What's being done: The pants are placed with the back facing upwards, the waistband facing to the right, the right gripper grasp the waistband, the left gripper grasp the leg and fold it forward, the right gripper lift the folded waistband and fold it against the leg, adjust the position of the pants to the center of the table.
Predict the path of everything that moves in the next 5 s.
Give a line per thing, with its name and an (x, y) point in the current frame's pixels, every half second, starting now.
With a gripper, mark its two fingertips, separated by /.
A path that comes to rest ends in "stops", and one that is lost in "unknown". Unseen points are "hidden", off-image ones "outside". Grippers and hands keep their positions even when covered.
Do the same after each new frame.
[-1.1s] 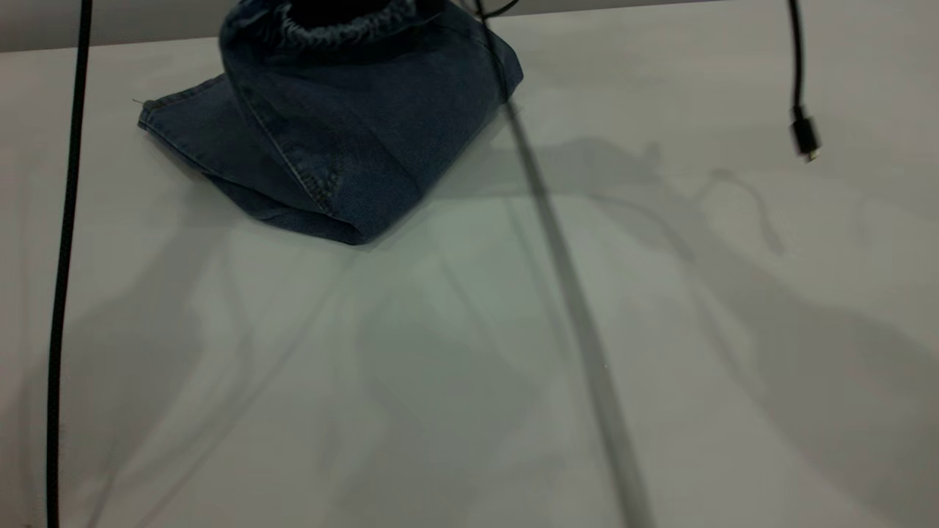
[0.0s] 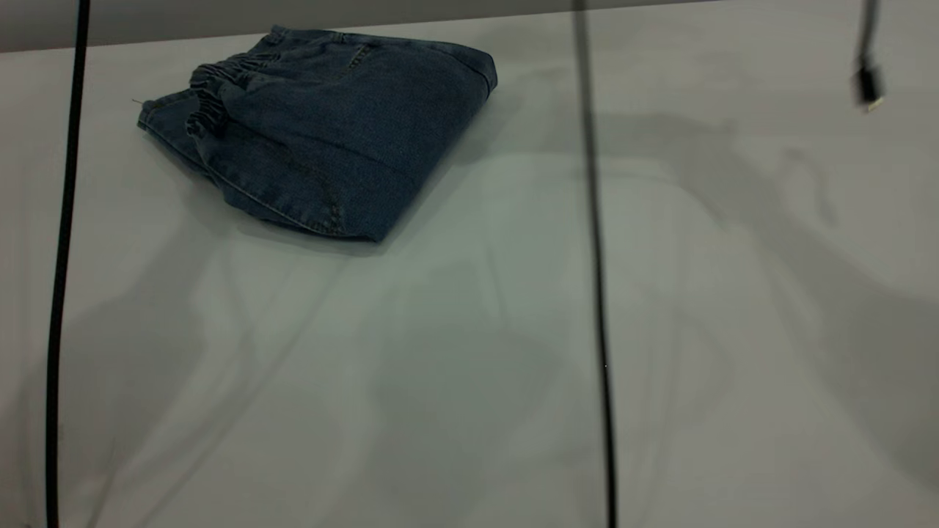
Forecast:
blue denim pants: (329, 129) (329, 131) (329, 134) (329, 136) (364, 150) (396, 158) (419, 158) (442, 158) (458, 158) stops
robot's left gripper: outside outside (295, 77)/(330, 100) (299, 140)/(324, 165) (320, 173)/(351, 195) (450, 178)/(499, 193) (499, 95)/(551, 110) outside outside outside outside

